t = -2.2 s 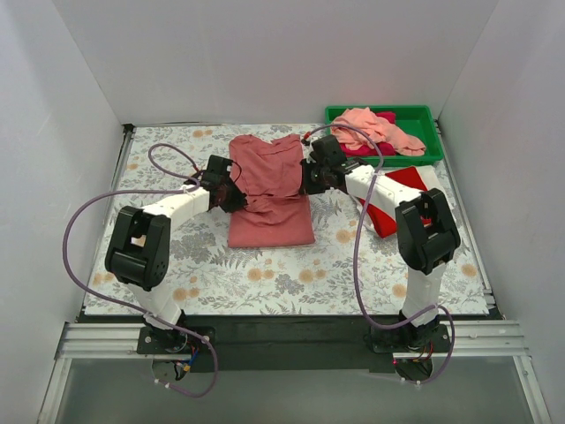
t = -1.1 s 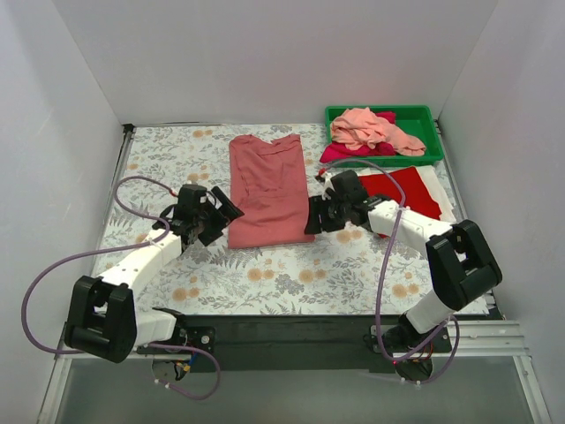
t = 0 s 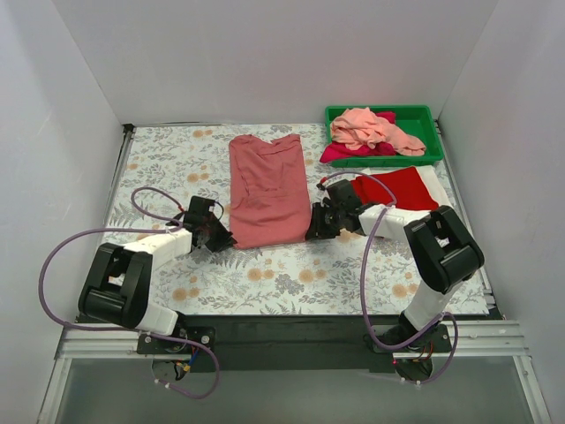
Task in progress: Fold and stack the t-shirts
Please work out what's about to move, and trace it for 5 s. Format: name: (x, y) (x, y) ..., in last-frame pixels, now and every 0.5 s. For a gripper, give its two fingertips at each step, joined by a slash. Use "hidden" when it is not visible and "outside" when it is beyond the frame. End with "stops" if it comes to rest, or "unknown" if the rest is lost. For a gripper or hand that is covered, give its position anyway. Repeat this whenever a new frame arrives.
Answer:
dusty pink t-shirt: (269, 193) (272, 199) (271, 231) (269, 234) (269, 225) (266, 223) (263, 220) stops
robot's left gripper: (234, 243)/(235, 242) (232, 241)/(234, 240) (227, 263)/(228, 262) (220, 249)/(221, 247) (219, 229)/(220, 228) (219, 211)/(220, 209) (219, 197)/(220, 196) (221, 186)/(233, 175) (223, 194)/(243, 175) (213, 223)/(233, 202) (204, 233)/(222, 209)
robot's right gripper: (306, 237)/(310, 237) (312, 245)/(312, 245) (312, 289)/(312, 289) (306, 266)/(306, 266) (305, 243)/(305, 243) (302, 219)/(302, 219) (300, 214)/(300, 214) (302, 194)/(306, 195) (292, 193)/(307, 193) (295, 222)/(314, 222) (287, 223)/(299, 222)

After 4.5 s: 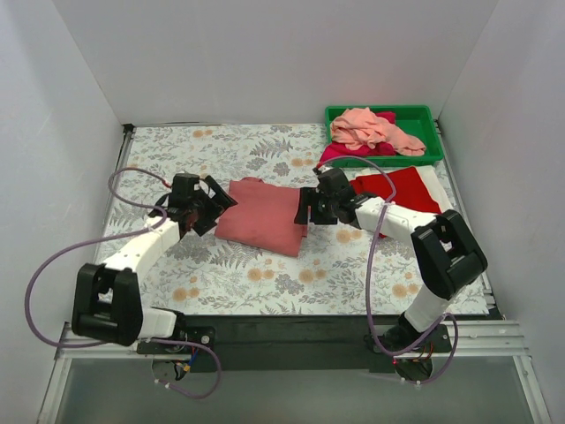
dusty pink t-shirt: (264, 217) (264, 217) (265, 221) (331, 229) (359, 222) (373, 201) (375, 184) (373, 176) (384, 178) (394, 188) (399, 190)
robot's left gripper: (215, 223)/(235, 202) (204, 234)/(223, 210) (200, 237)/(217, 212) (191, 238)/(210, 213) (189, 238)/(208, 213) (188, 239)/(208, 215) (189, 240)/(209, 216) (189, 241)/(209, 216) (189, 242)/(209, 217) (187, 242)/(208, 218) (184, 238)/(206, 213)
robot's right gripper: (295, 221)/(313, 221) (289, 223)/(302, 222) (299, 228)/(299, 228) (369, 217)/(369, 217) (392, 192)/(392, 192) (400, 165)/(400, 165) (396, 151)/(396, 151) (394, 149)/(394, 149) (411, 151)/(411, 151) (426, 167)/(426, 167) (419, 171)/(451, 169)

